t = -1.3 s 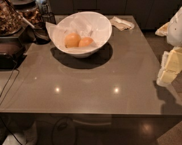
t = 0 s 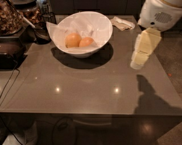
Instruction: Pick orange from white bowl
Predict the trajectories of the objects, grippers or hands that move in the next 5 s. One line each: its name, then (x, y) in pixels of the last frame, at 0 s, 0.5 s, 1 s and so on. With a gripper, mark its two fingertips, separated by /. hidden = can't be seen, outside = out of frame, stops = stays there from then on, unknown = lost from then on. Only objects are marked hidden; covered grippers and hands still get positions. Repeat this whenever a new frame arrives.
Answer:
gripper with taped fingers: (136, 67)/(138, 24) (119, 61)/(122, 21) (111, 56)/(115, 19) (91, 45)/(98, 17) (81, 38)/(91, 16) (79, 35)/(90, 18) (79, 35)/(93, 22) (80, 39)/(94, 28) (80, 42)/(94, 31) (80, 44)/(93, 34) (81, 46)/(94, 37)

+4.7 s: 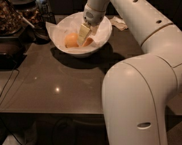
orange: (86, 44) (86, 44) (86, 44) (86, 44) (86, 44) (85, 44) (84, 41) (84, 37) (81, 35) (85, 37) (92, 42)
gripper with taped fingers: (80, 44)/(93, 35) (81, 47)/(94, 37) (81, 49)/(93, 40) (81, 50)/(92, 42) (81, 50)/(91, 42) (81, 49)/(90, 42) (80, 47)/(88, 39) (79, 46)/(87, 36) (77, 45)/(85, 33) (82, 49)/(88, 33) (90, 56)/(93, 36)

